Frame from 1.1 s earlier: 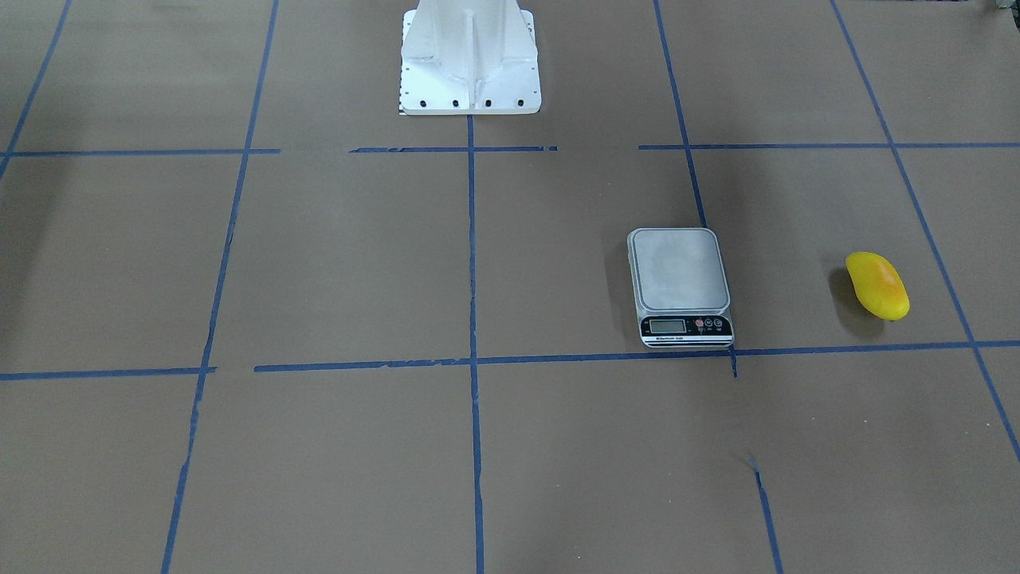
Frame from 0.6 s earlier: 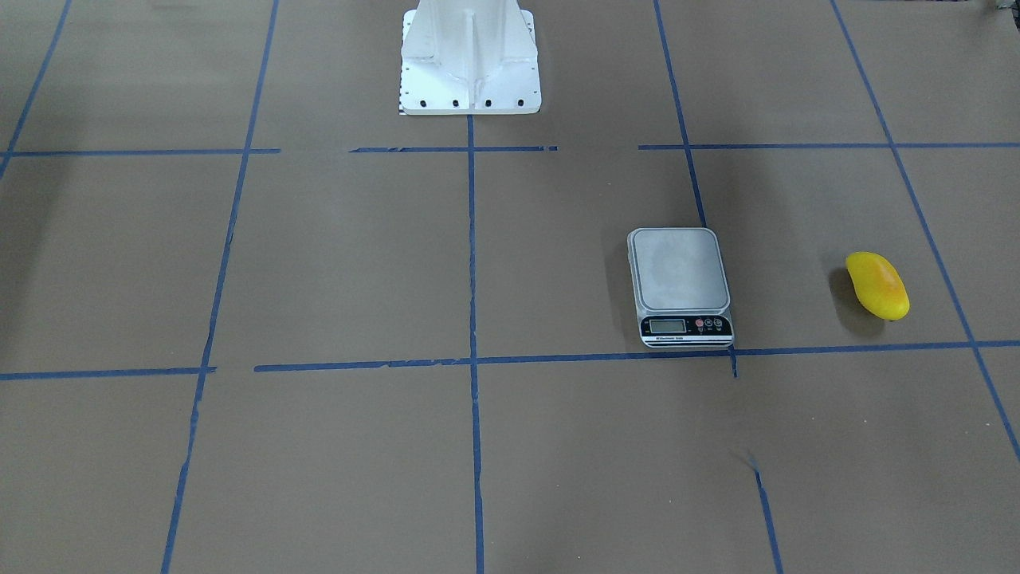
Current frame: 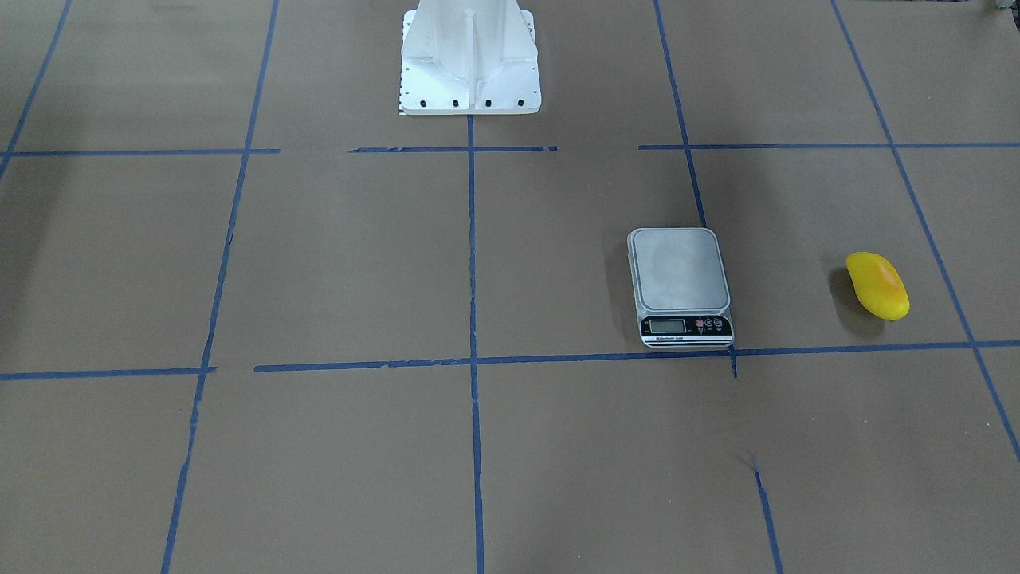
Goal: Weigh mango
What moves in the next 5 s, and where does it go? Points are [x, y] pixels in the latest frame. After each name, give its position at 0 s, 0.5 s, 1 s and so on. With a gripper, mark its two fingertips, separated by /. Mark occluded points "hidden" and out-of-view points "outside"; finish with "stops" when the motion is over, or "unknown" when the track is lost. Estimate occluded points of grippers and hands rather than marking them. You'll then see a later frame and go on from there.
yellow mango: [877, 285] [877, 285] [877, 285] [877, 285] [868, 282] [854, 277] [766, 266] [705, 259] [692, 259] stops
robot's left gripper: outside outside/[1012, 231] [964, 254]/[907, 256] [930, 270]/[877, 273] [896, 272]/[845, 275] [867, 270]/[832, 270] [783, 256]/[745, 257] [696, 243]/[661, 245] [693, 247]/[652, 249] [722, 249]/[668, 250] [953, 246]/[883, 242]

